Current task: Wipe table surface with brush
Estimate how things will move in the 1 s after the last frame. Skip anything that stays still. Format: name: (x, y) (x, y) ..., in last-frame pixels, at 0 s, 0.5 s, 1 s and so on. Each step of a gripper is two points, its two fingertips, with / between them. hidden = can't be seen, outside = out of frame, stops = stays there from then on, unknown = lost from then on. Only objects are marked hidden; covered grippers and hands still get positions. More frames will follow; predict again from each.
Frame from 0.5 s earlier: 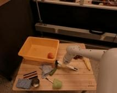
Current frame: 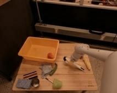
white brush with black bristles: (73, 64) (78, 65) (79, 68)
robot's right gripper: (69, 62)/(69, 62) (73, 63)/(73, 63) (75, 66)/(75, 66)

